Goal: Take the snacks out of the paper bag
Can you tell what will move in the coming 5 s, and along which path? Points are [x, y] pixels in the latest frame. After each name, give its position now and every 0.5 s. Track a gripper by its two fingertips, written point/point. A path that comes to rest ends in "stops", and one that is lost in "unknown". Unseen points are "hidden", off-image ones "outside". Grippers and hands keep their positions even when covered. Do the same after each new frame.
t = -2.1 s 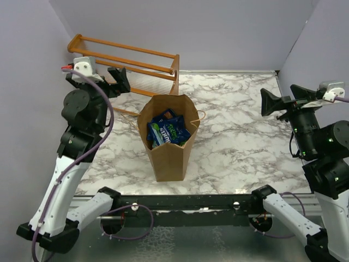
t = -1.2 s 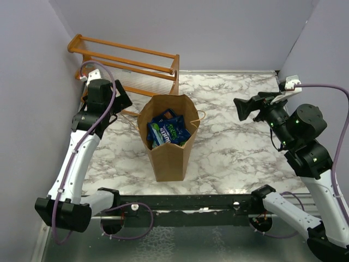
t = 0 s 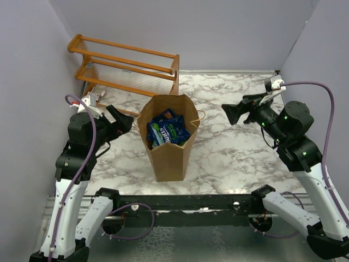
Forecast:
brown paper bag: [168, 136] [168, 136] [168, 136] [168, 136] [159, 132] [153, 130] [155, 132] [148, 129] [148, 129] [155, 136] [161, 142]
blue and green Burts chip bag: [168, 133] [168, 133] [168, 133] [168, 133] [165, 129] [160, 128] [162, 131] [154, 130] [154, 131] [157, 135] [162, 139]
blue and red Burts chip bag: [164, 122] [164, 122] [164, 122] [164, 122] [165, 120] [163, 120] [164, 122] [156, 120] [158, 120] [162, 125] [163, 129]
green snack packet: hidden hidden hidden hidden hidden [153, 143] [155, 149] [150, 147] [147, 147] [152, 150] [157, 154]
teal and red snack packet: hidden hidden hidden hidden hidden [144, 138] [145, 142] [139, 139] [137, 139] [136, 141] [141, 146]
robot's left gripper: [116, 124]/[132, 117] [116, 124]/[131, 117] [126, 120]/[134, 116] [129, 105]/[129, 105] [129, 82]/[129, 82] [131, 78]/[131, 78] [136, 81]/[136, 81] [121, 76]/[121, 76] [138, 83]/[138, 83] [143, 99]/[143, 99] [144, 103]/[144, 103]
robot's right gripper: [222, 104]/[242, 96] [221, 106]/[240, 97] [221, 106]/[240, 98] [221, 107]/[240, 99] [211, 114]/[226, 103] [201, 119]/[212, 108] [188, 124]/[197, 115] [179, 127]/[188, 120] [179, 128]/[188, 122] [181, 124]/[191, 117] [184, 114]/[197, 105]

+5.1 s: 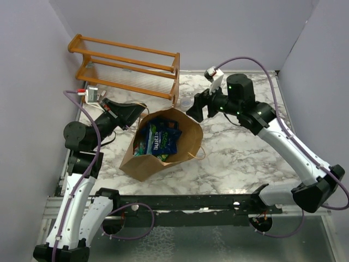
brown paper bag: [162, 143] [156, 137] [149, 131] [148, 130] [149, 131] [141, 129] [141, 132] [144, 135] [150, 139] [151, 144] [152, 147]
blue and green Burts chip bag: [162, 140] [160, 137] [157, 134] [156, 132] [156, 133] [149, 129] [147, 128] [148, 129] [153, 134] [155, 138] [155, 140]
blue and red Burts chip bag: [163, 129] [162, 126] [160, 123] [159, 122] [159, 122] [152, 119] [149, 118] [151, 120] [156, 125] [157, 130] [157, 132]
green snack packet: [158, 155] [154, 151] [149, 146] [148, 145] [148, 147] [146, 147] [144, 144] [143, 143] [147, 149] [147, 152] [147, 154]
teal and red snack packet: [143, 147] [141, 143] [138, 139] [138, 138] [138, 140] [136, 141] [135, 135] [134, 133] [132, 139] [135, 141] [136, 142]
robot's left gripper: [145, 103]/[145, 103] [138, 87]/[138, 87] [125, 79]/[125, 79] [128, 84]/[128, 84] [130, 85]/[130, 85] [113, 80]/[113, 80] [114, 68]/[114, 68] [137, 91]/[137, 91] [144, 104]/[144, 104] stops
robot's right gripper: [187, 112]/[200, 102] [189, 116]/[204, 109] [190, 123]/[201, 114] [171, 164]/[169, 141] [169, 164]/[166, 150] [159, 128]/[159, 127] [153, 117]/[153, 116] [174, 146]/[175, 143] [183, 158]/[189, 142] [186, 143]/[192, 123] [164, 154]/[159, 138]

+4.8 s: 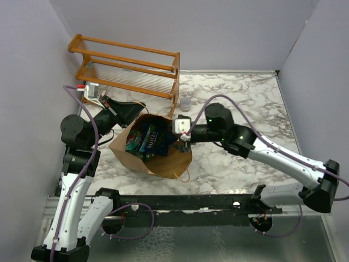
brown paper bag: [152, 146] [152, 147] [152, 147] [151, 146] [151, 144] [150, 142] [150, 141] [151, 140] [151, 139] [152, 145] [153, 149]
blue and green Burts chip bag: [156, 140] [155, 140] [154, 140] [153, 140] [154, 138] [158, 132] [180, 104] [205, 78] [216, 87] [221, 95] [224, 99]
green snack packet: [147, 154] [147, 154] hidden hidden hidden [147, 150] [149, 149] [151, 148] [151, 148] [153, 150] [155, 152]
robot's left gripper: [144, 103]/[144, 103] [144, 103]/[144, 103] [144, 103]/[144, 103] [144, 103]/[144, 103] [143, 103]/[143, 103] [142, 104]/[142, 104] [142, 103]/[142, 103] [142, 104]/[142, 104] [142, 104]/[142, 104] [142, 103]/[142, 103] [144, 111]/[144, 111]
robot's right gripper: [168, 146]/[167, 128] [158, 150]/[150, 134] [152, 144]/[142, 131] [150, 139]/[144, 133] [149, 135]/[149, 134] [151, 123]/[151, 122] [182, 103]/[183, 102] [233, 60]/[235, 60] [227, 84]/[228, 84] [229, 97]/[232, 98] [233, 91]/[242, 97]

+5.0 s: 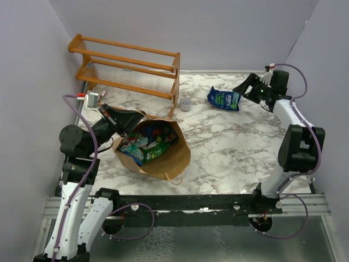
blue and red Burts chip bag: [161, 134] [162, 135] [161, 139] [158, 138] [158, 140] hidden hidden hidden [181, 111] [191, 95] [204, 91]
robot's right gripper: [233, 90]/[242, 96] [194, 110]/[201, 98] [179, 144]/[177, 123] [154, 156]/[148, 140] [159, 146]/[153, 131] [155, 144]/[150, 131] [152, 137]/[152, 136] [154, 130]/[154, 129] [176, 130]/[176, 129] [202, 81]/[203, 80] [227, 88]/[228, 88]

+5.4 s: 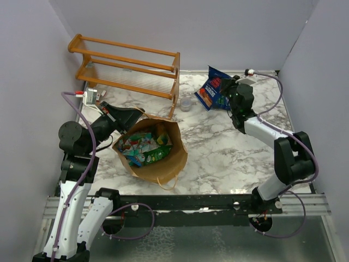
brown paper bag: [152, 150] [152, 152] [153, 155] [153, 156] [153, 156] [152, 158] [152, 159] [151, 159] [151, 158] [152, 159] [155, 162]
blue and red Burts chip bag: [215, 89] [219, 91] [223, 93] stops
teal and red snack packet: [138, 144] [139, 146] [139, 147] [140, 148] [140, 148] [140, 149] [139, 149] [138, 149] [138, 149] [139, 150] [142, 152]
robot's right gripper: [223, 79]/[224, 79] [232, 81]/[233, 81] [236, 97]/[244, 104] [211, 97]/[222, 93] [189, 142]/[191, 122] [157, 169]/[152, 153] [154, 162]/[149, 149] [150, 162]/[146, 150] [145, 155]/[142, 143] [145, 151]/[144, 146] [146, 139]/[146, 138]

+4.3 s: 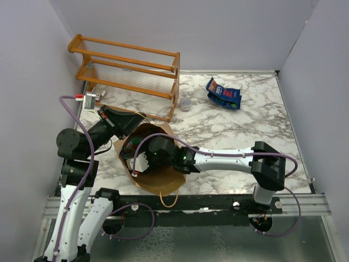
brown paper bag: [151, 158] [154, 161] [157, 163] [157, 162] [156, 160] [151, 147] [150, 139] [152, 148] [153, 155] [151, 156] [149, 156]
green snack packet: hidden hidden [162, 169] [164, 169] [165, 168] [158, 154] [153, 143] hidden hidden hidden hidden
teal and red snack packet: [137, 148] [141, 151] [144, 154] [147, 158] [149, 164] [145, 146] [143, 134] [145, 142] [146, 148] [143, 147] [141, 146]
robot's left gripper: [145, 113]/[145, 113] [145, 114]/[145, 114] [144, 114]/[144, 114] [141, 111]/[141, 111] [139, 105]/[139, 105] [137, 87]/[137, 87] [147, 102]/[147, 102] [148, 113]/[148, 113] stops
robot's right gripper: [146, 155]/[143, 143] [145, 146]/[145, 145] [151, 138]/[151, 137] [149, 139]/[149, 138] [144, 135]/[144, 134] [147, 143]/[146, 135] [156, 147]/[156, 131] [158, 153]/[156, 135] [157, 165]/[154, 147] [156, 168]/[152, 149] [148, 164]/[145, 143]

